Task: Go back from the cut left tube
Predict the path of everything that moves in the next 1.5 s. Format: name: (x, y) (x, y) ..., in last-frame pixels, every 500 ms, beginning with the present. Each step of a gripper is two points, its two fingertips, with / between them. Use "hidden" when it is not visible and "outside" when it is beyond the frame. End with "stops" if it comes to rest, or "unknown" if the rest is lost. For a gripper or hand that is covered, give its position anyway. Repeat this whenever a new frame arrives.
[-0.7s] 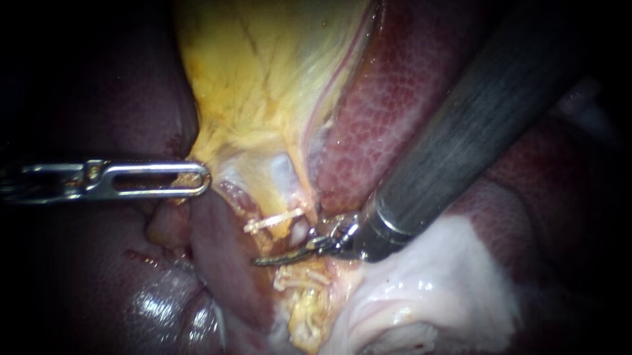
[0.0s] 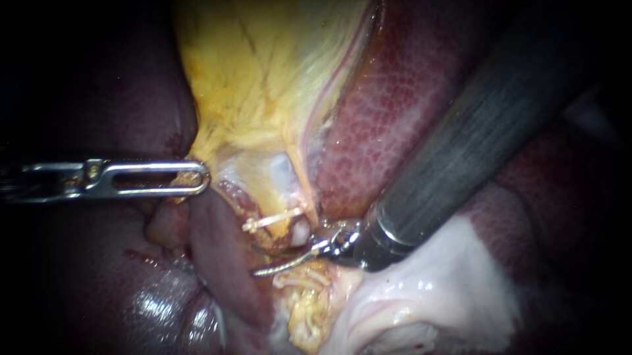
right gripper: (254, 274)/(258, 256) (289, 282)/(284, 254) (367, 239)/(349, 200) (386, 224)/(372, 179)

